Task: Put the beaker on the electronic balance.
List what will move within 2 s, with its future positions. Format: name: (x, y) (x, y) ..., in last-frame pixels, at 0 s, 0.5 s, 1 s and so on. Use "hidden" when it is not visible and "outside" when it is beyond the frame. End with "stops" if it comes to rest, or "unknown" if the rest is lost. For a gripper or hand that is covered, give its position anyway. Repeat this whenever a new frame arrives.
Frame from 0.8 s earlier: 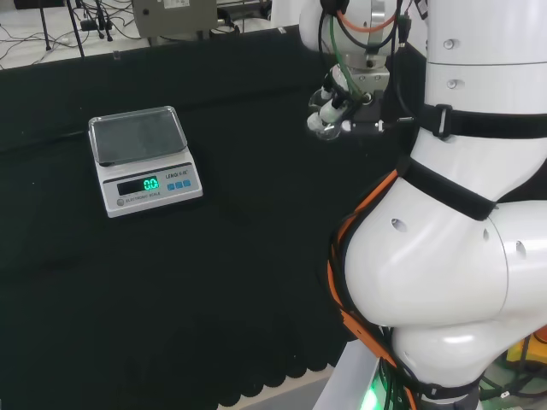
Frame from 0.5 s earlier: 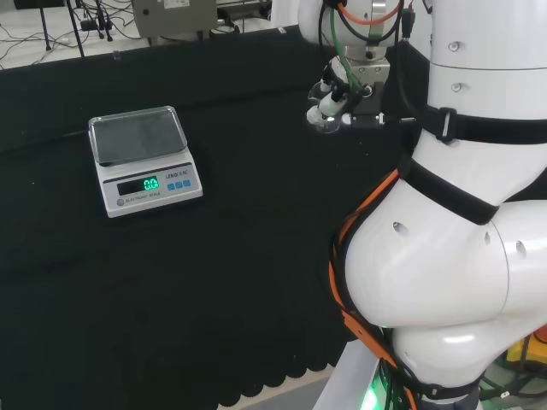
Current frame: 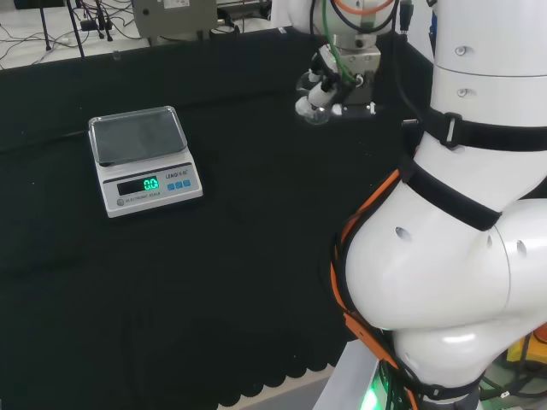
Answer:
clear glass beaker: (314, 98) (265, 92) (209, 89) (159, 95) (137, 110)
robot's hand: (316, 99) (272, 89) (209, 89) (162, 93) (135, 114)

